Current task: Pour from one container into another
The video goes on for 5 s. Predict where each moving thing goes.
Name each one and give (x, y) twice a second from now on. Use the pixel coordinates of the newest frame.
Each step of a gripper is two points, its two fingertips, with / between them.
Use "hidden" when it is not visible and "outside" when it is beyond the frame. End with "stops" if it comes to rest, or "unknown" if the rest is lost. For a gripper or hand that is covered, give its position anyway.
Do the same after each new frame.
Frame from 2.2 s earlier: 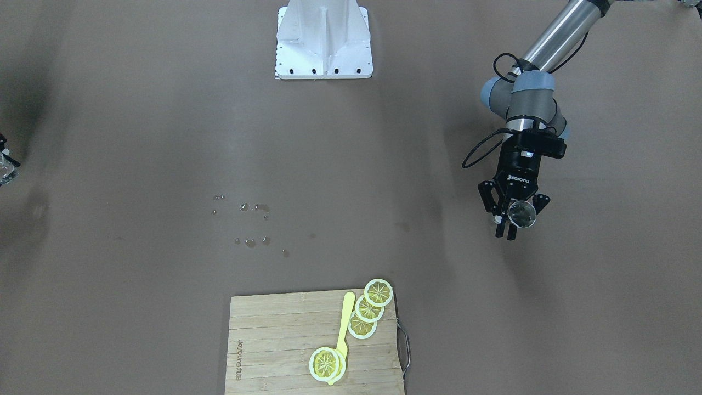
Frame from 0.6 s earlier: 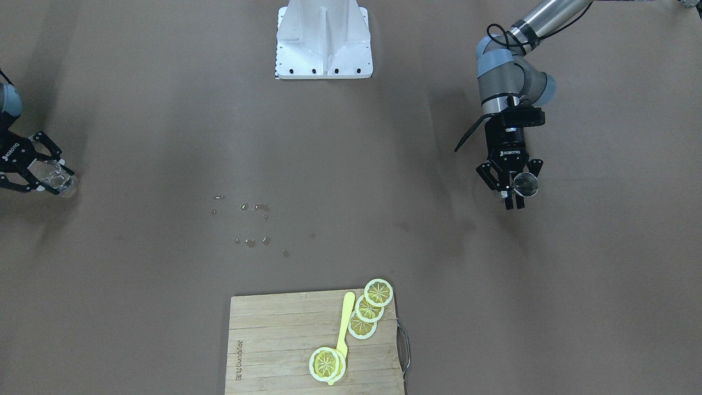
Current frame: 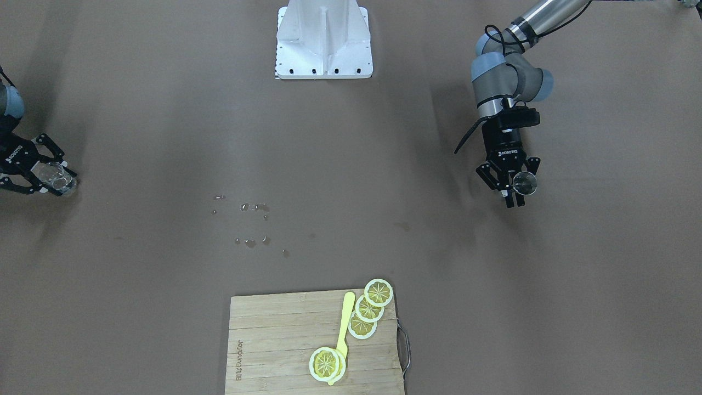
robot's left gripper: (519, 205)/(511, 207) (519, 204)/(510, 205) (528, 205)/(520, 206) (529, 207)/(521, 208) (532, 211)/(525, 212) (532, 211)/(525, 213) (536, 209)/(521, 213) (541, 203)/(510, 211) (545, 197)/(510, 206) (561, 180)/(523, 189) (543, 183)/(500, 187)
robot's right gripper: (75, 178)/(62, 194) (78, 177)/(65, 194) (80, 168)/(58, 197) (77, 160)/(55, 191) (52, 153)/(29, 185) (6, 145)/outside outside outside outside outside outside

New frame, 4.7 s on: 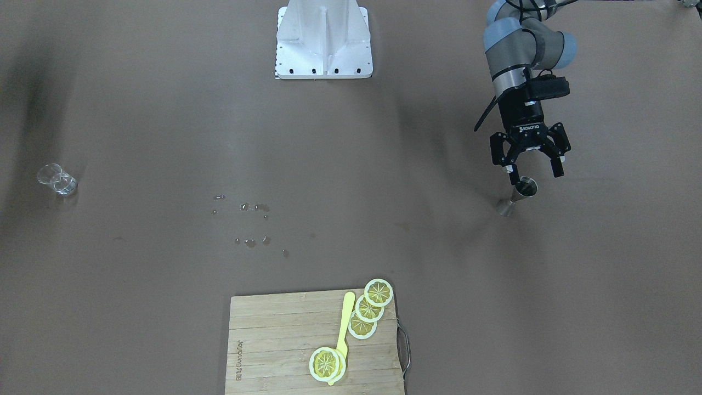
robot's left gripper: (558, 178)/(518, 185) (532, 196)/(484, 194) (533, 216)/(480, 204) (580, 218)/(528, 198) (669, 199)/(617, 180) outside/(682, 135) outside/(701, 104) outside outside stops

